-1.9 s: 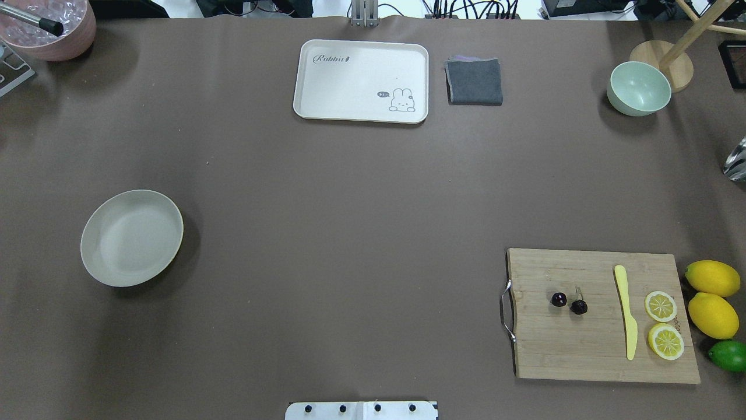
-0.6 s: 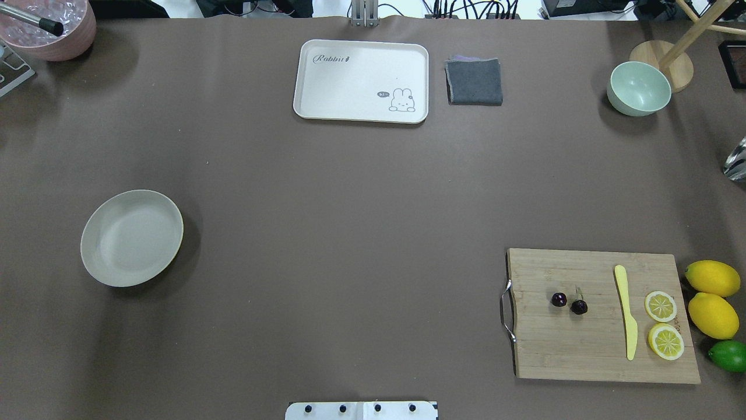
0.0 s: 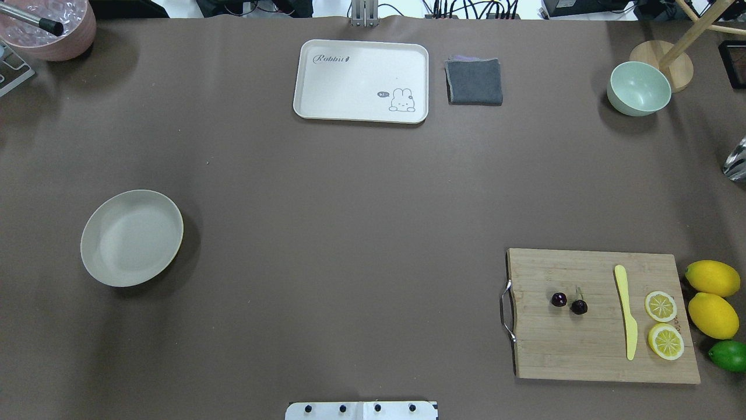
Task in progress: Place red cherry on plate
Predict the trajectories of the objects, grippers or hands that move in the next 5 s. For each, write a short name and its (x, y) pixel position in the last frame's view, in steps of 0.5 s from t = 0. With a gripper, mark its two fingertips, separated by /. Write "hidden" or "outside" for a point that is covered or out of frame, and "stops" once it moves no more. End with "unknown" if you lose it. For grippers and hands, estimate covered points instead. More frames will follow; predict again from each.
round cream plate: (132, 238) (132, 238) (132, 238) (132, 238) (132, 238) (132, 238) (132, 238) (132, 238) (134, 238) (150, 223) (174, 199)
robot's left gripper: outside outside outside outside outside (1, 180)/(42, 178) (63, 219)/(98, 222) (73, 232)/(104, 237) (85, 240)/(103, 243) (94, 243)/(96, 243) (106, 218)/(107, 218)

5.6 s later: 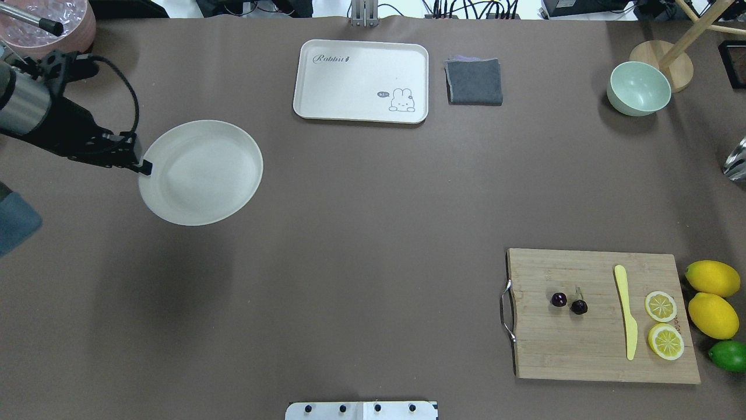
round cream plate: (200, 173) (303, 212) (374, 302) (372, 313) stops
robot's left gripper: (171, 177)/(172, 177) (282, 244)/(284, 244) (318, 304)/(320, 304) (318, 315)/(320, 315) (306, 311)/(324, 310) (279, 280)/(320, 277) (233, 227)/(274, 224) (142, 185)/(183, 184) (8, 162)/(52, 169) outside outside

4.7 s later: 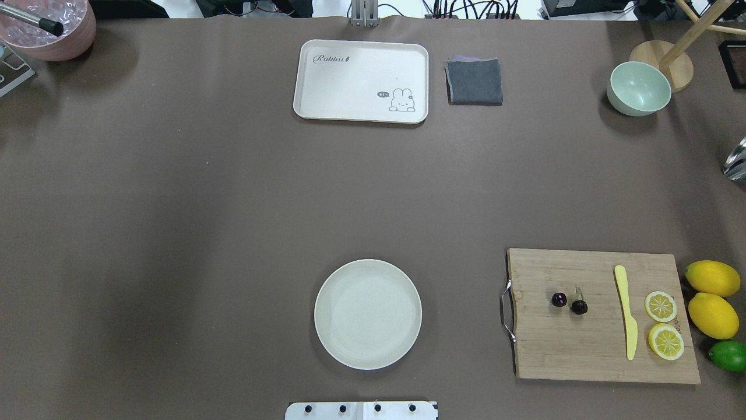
robot's right gripper: outside outside outside outside (725, 166)/outside (620, 207)/(664, 196) (554, 256)/(598, 243) (537, 275)/(580, 261) (541, 283)/(584, 268) (541, 292)/(582, 276) (546, 303)/(587, 286)

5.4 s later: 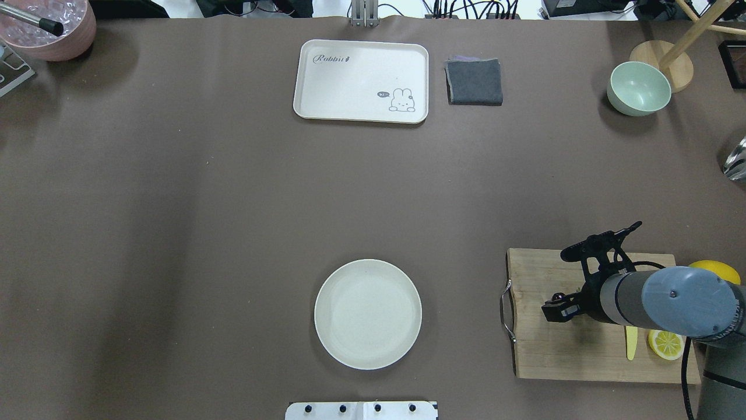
pair of dark red cherries: (569, 302) (569, 302) (566, 292) (552, 261) (511, 229) (470, 249) (429, 281) (387, 313) (378, 321) stops
robot's right gripper: (550, 305)/(590, 288) (556, 300)/(575, 293) (557, 295)/(568, 291) (544, 249)/(557, 246) (489, 211)/(502, 209) (411, 230)/(425, 228) (370, 294)/(383, 290) (365, 313)/(384, 308) (398, 288)/(442, 279) (532, 228)/(577, 219) (659, 212)/(707, 205)

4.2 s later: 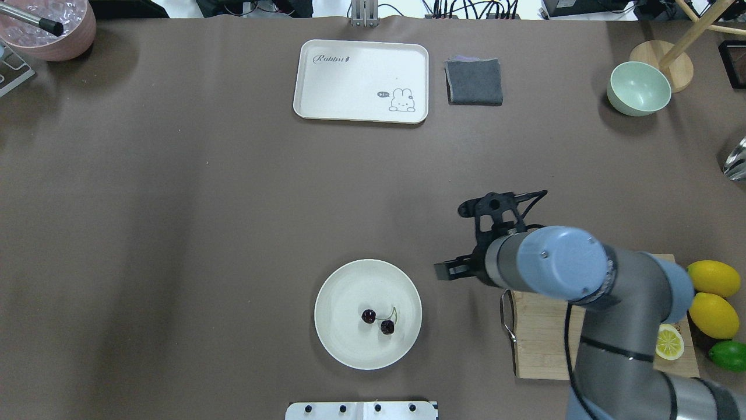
robot's right gripper: (449, 265)/(493, 255) (579, 216)/(625, 209) (701, 206)/outside outside outside outside outside outside outside outside outside

